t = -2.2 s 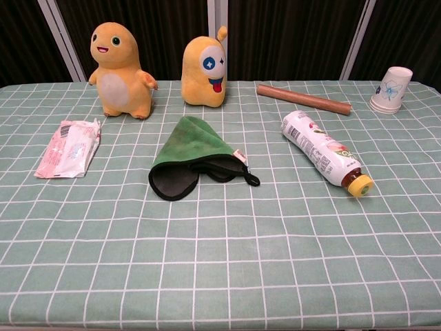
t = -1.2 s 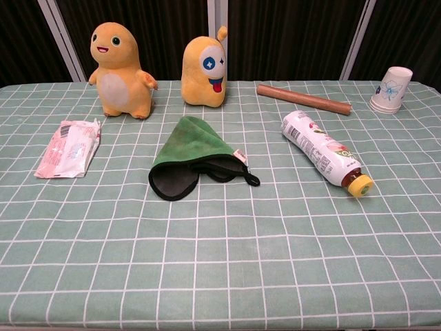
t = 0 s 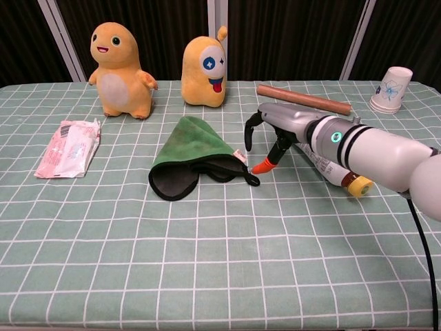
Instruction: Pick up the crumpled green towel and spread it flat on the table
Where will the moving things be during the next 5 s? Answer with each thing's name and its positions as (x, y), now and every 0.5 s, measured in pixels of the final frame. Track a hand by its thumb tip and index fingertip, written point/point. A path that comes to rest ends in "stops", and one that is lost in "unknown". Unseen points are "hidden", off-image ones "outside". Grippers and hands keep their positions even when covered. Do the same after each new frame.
green towel with black trim: (195, 158) (195, 158) (197, 157) (196, 152) (195, 144) (193, 130) (191, 115) (188, 107) (177, 97) (162, 87) (157, 89)
left robot hand: outside outside outside outside outside (65, 136)/(81, 89) (115, 127)/(122, 95) (138, 110)/(135, 97) (144, 96)/(138, 99) (147, 96)/(141, 103) (149, 113)/(143, 112)
right robot hand: (252, 171)/(249, 150) (232, 168)/(232, 150) (234, 158)/(235, 145) (226, 133)/(225, 120) (210, 95)/(206, 81) (192, 63)/(188, 48) (180, 42)/(178, 27) (166, 35)/(166, 21) (150, 25)/(151, 13) (137, 15)/(136, 4) (129, 23)/(127, 9)

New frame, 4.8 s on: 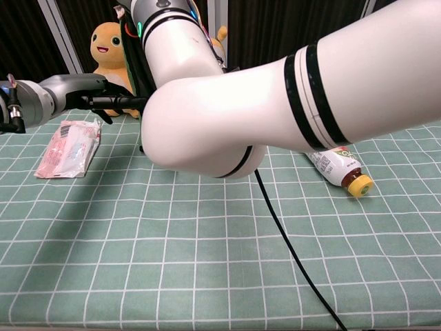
green towel with black trim: (158, 90) (156, 89) (159, 91) (160, 93) (166, 89) (158, 69) (163, 63) (168, 100) (183, 138) (191, 168) (202, 201)
left robot hand: (152, 103)/(144, 108) (146, 127)/(141, 120) (136, 141)/(127, 130) (123, 140)/(119, 126) (103, 116)/(100, 102) (86, 67)/(80, 54) (78, 50)/(69, 36) (70, 102)/(67, 93) (71, 147)/(69, 138) (76, 183)/(75, 173) (87, 208)/(102, 174)
right robot hand: (127, 26)/(125, 11) (130, 19)/(128, 5) (151, 17)/(152, 3) (164, 19)/(166, 4) (186, 14)/(188, 1) outside outside (232, 70)/(229, 52) (259, 108)/(257, 93) (270, 152)/(271, 139) (266, 174)/(262, 153)

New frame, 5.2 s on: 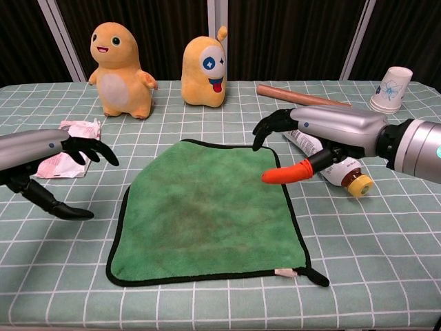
left robot hand: (93, 215)/(118, 165) (73, 177)/(98, 130) (103, 174)/(120, 126) (126, 171)/(145, 125) (144, 173)/(168, 128) (164, 174)/(189, 128) (181, 177)/(205, 133) (183, 183)/(199, 149) (186, 172)/(181, 154) (167, 166)/(166, 149) (148, 160)/(156, 141)
right robot hand: (262, 178)/(255, 150) (293, 68)/(289, 41) (300, 55)/(299, 26) (308, 49)/(306, 19) (313, 45)/(310, 14) (317, 42)/(314, 12) (322, 42)/(319, 10) (323, 41)/(321, 9) (324, 40)/(321, 8) stops

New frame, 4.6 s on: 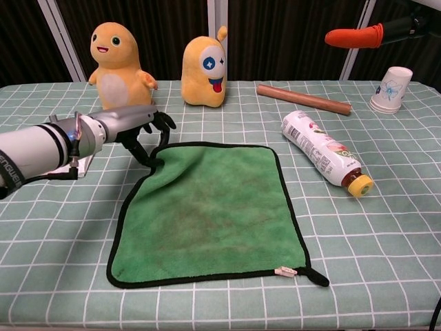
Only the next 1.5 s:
left robot hand: (164, 163)/(162, 147) (144, 159)/(155, 140) (121, 130)/(141, 82) (13, 92)/(23, 50)
right robot hand: (325, 39)/(323, 8) (327, 39)/(324, 7) (344, 50)/(346, 11) (431, 67)/(434, 28)

